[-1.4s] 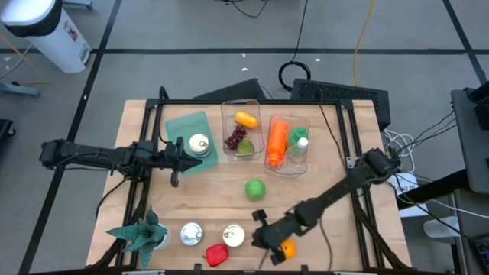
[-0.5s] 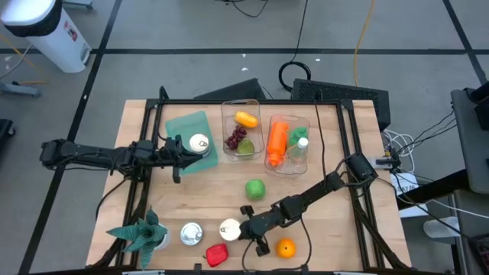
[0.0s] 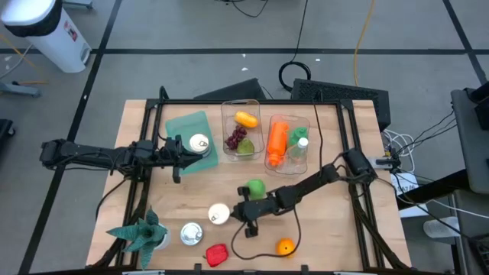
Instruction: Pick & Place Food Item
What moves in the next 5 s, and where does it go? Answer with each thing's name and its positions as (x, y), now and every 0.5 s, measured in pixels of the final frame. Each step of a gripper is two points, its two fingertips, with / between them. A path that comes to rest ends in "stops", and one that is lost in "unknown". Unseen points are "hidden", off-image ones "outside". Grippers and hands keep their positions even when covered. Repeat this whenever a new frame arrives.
blue-label can with gold lid: (219, 214) (218, 212) (216, 210) (215, 208) (209, 196) (208, 193) (214, 193) (221, 192) (225, 191) stops
robot's left gripper: (202, 157)/(202, 158) (202, 157)/(202, 158) (202, 156)/(202, 157) (204, 156)/(204, 156) (203, 176)/(203, 176) (199, 188)/(199, 188) (195, 192)/(196, 192) (209, 194)/(209, 194) (215, 191)/(215, 191) (216, 189)/(216, 189) (217, 187)/(217, 188)
robot's right gripper: (230, 216)/(230, 216) (227, 227)/(227, 227) (224, 234)/(224, 234) (216, 221)/(216, 221) (214, 201)/(214, 201) (226, 208)/(226, 208) (238, 208)/(238, 208) (238, 208)/(238, 208) (230, 205)/(229, 198) (231, 201)/(229, 195) (231, 199)/(228, 193)

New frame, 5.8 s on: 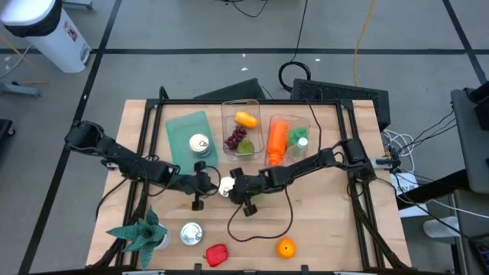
blue-label can with gold lid: (228, 187) (228, 187) (226, 187) (224, 189) (223, 189) (224, 189) (225, 189) (221, 185) (213, 180) (199, 147) (199, 138)
robot's left gripper: (218, 189)/(218, 189) (220, 186)/(220, 190) (218, 190)/(216, 198) (216, 180)/(214, 197) (219, 177)/(216, 196) (222, 181)/(220, 197) (226, 182)/(224, 198) (226, 186)/(225, 195) (216, 176)/(216, 185) (193, 139)/(197, 147) (200, 135)/(202, 143)
robot's right gripper: (232, 195)/(232, 195) (228, 196)/(228, 196) (225, 194)/(225, 194) (224, 188)/(224, 188) (217, 181)/(217, 181) (221, 183)/(221, 183) (224, 186)/(224, 186) (225, 187)/(225, 187) (229, 190)/(229, 190) (263, 202)/(263, 202) (280, 200)/(280, 200)

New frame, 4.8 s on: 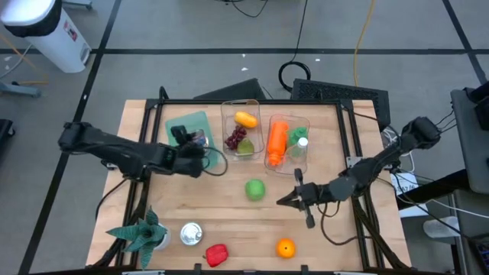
blue-label can with gold lid: (198, 138) (200, 137) (200, 136) (200, 136) (199, 139) (198, 143) (197, 145) (197, 146) (196, 151) (196, 155) (196, 156)
robot's left gripper: (196, 134)/(199, 142) (200, 133)/(202, 141) (200, 130)/(201, 137) (200, 134)/(201, 142) (200, 136)/(200, 149) (199, 140)/(199, 152) (198, 141)/(198, 153) (198, 144)/(198, 160) (198, 146)/(198, 163) (197, 148)/(196, 166) (197, 150)/(196, 168)

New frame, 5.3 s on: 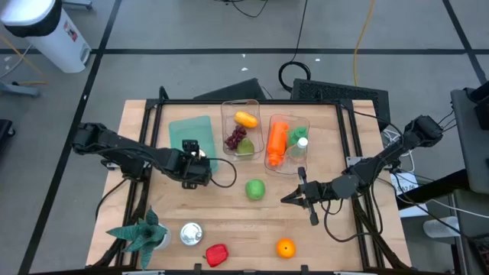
silver can: (192, 234) (192, 234) (192, 234) (192, 234) (192, 234) (192, 234) (194, 232) (201, 219) stops
robot's left gripper: (197, 151)/(196, 170) (197, 152)/(196, 171) (199, 150)/(198, 170) (189, 185)/(188, 202) (188, 239)/(188, 240) (189, 236)/(189, 236) (190, 232)/(190, 232) (198, 216)/(198, 216) (194, 214)/(193, 214) (190, 180)/(190, 180) (186, 171)/(186, 172)
robot's right gripper: (281, 201)/(281, 201) (281, 201)/(281, 201) (281, 201)/(281, 201) (281, 201)/(281, 201) (280, 198)/(280, 198) (279, 197)/(279, 197) (279, 194)/(279, 194) (279, 194)/(279, 194) (279, 194)/(279, 194) (274, 194)/(274, 194) (251, 191)/(251, 185)

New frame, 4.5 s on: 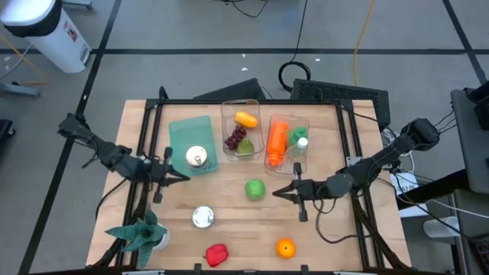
round green fruit: (255, 189) (255, 189) (255, 189) (255, 189) (253, 191) (251, 192) (260, 192) (287, 188) (313, 183) (316, 149) (288, 89)
robot's right gripper: (274, 194)/(274, 194) (251, 191)/(251, 185) (245, 209)/(241, 187) (253, 200)/(251, 179) (255, 200)/(252, 180) (253, 199)/(251, 184) (241, 200)/(238, 181) (312, 187)/(302, 166) (327, 193)/(316, 174) (317, 168)/(311, 147) (284, 75)/(291, 60)

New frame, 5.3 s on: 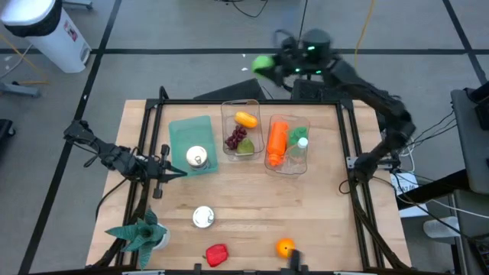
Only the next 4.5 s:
round green fruit: (264, 66) (248, 96) (237, 116) (235, 120) stops
robot's right gripper: (257, 68)/(262, 60) (232, 100)/(234, 87) (234, 126)/(234, 112) (234, 128)/(235, 111) (274, 102)/(274, 76) (325, 140)/(324, 138) (313, 188)/(312, 188) (300, 196)/(300, 196) (296, 210)/(296, 210) (301, 230)/(301, 230)

